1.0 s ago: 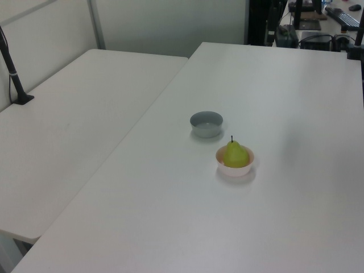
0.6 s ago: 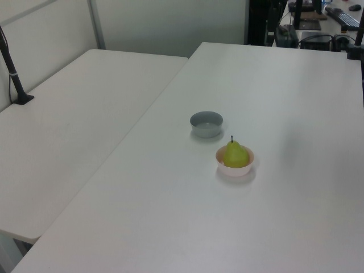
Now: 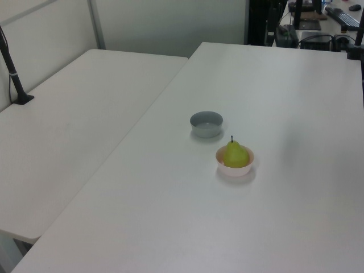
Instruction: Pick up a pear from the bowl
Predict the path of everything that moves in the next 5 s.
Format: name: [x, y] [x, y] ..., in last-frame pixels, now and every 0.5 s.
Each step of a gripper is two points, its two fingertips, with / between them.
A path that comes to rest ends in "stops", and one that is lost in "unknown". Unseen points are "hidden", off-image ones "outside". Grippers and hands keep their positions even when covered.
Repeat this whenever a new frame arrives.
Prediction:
green pear: [235, 156] [235, 156] [235, 156] [235, 156] [235, 156] [235, 156] [235, 156] [235, 156] [234, 155] [233, 145] [235, 121]
gripper: [273, 33]/[270, 43] [272, 33]/[270, 43] [274, 36]/[279, 46] [278, 42]/[285, 51] [271, 55]/[274, 63] [249, 96]/[247, 108] [239, 123]/[237, 138] [238, 140]/[237, 155] [236, 145]/[235, 153] [234, 139]/[233, 147] [238, 110]/[237, 117]

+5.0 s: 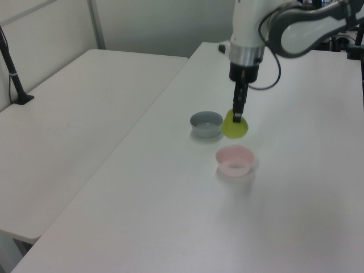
green pear: [234, 125] [245, 89] [259, 54] [275, 42] [275, 51] [269, 70] [267, 83] stops
gripper: [238, 114]/[237, 122] [247, 80]/[246, 86] [262, 45]/[262, 50] [279, 30]/[280, 33] [277, 46]/[278, 50] [271, 64]/[271, 68] [269, 75]/[269, 80] [269, 74]/[269, 80] [272, 61]/[270, 69] [293, 32]/[287, 38] [292, 23]/[284, 28]

